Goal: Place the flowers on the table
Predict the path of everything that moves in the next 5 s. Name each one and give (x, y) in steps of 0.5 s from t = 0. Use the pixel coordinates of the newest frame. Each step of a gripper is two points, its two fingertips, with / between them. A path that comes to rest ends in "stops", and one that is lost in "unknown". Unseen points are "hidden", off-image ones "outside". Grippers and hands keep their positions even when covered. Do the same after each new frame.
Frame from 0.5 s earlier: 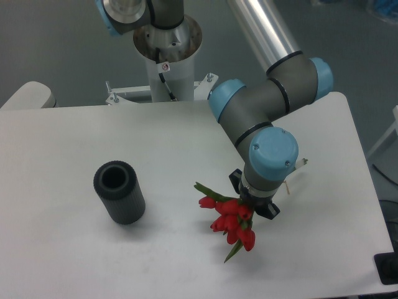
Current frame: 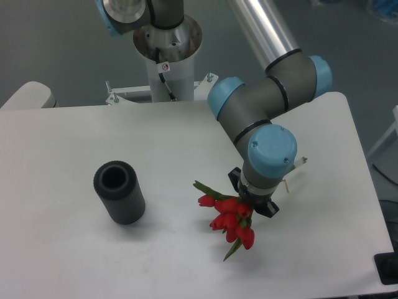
red tulip bouquet: (246, 207) (232, 184) (218, 162) (201, 142) (177, 139) (154, 138) (137, 143) (135, 152) stops
gripper: (249, 204)/(248, 203) (245, 194)/(244, 193) (229, 168)/(229, 167) (204, 141)/(204, 140) (171, 134)/(171, 132) (149, 134)/(149, 131) (134, 143)/(135, 137) (128, 155)/(134, 129) (143, 159)/(147, 129) (183, 162)/(183, 132) (214, 186)/(208, 155)

